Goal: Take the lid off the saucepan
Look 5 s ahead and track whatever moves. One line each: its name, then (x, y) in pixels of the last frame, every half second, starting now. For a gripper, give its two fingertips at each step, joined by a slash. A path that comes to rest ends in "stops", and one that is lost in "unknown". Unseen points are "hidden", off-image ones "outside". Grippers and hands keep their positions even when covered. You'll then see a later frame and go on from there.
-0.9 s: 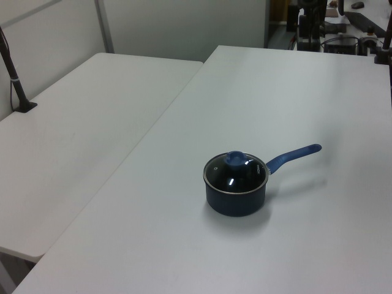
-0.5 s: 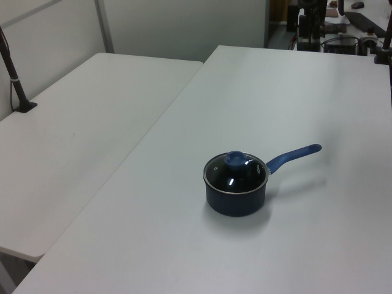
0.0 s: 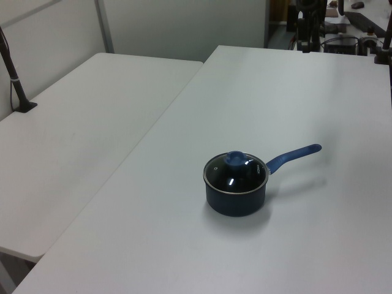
gripper: (316, 42)/(307, 53) (315, 43)/(307, 54) (313, 47)/(305, 58) (304, 56)/(297, 68) (265, 92)/(257, 107) (245, 119)/(237, 135) (238, 142)/(231, 161) (238, 151)/(231, 171) (237, 154)/(230, 173) (236, 158)/(231, 172) (234, 154)/(229, 168)

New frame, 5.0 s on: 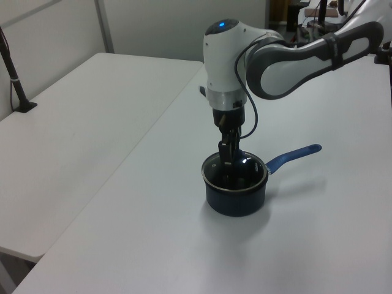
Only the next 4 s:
glass lid with blue knob: (235, 170) (240, 154) (248, 120) (257, 97) (262, 96) (262, 113) (260, 124) stops
gripper: (235, 155)/(229, 169) (240, 138)/(235, 151) (251, 105)/(247, 117) (260, 78)/(256, 88) (263, 87)/(259, 96) (263, 104)/(259, 114) (262, 113)/(258, 123) (262, 114)/(258, 124) (263, 103)/(257, 116)

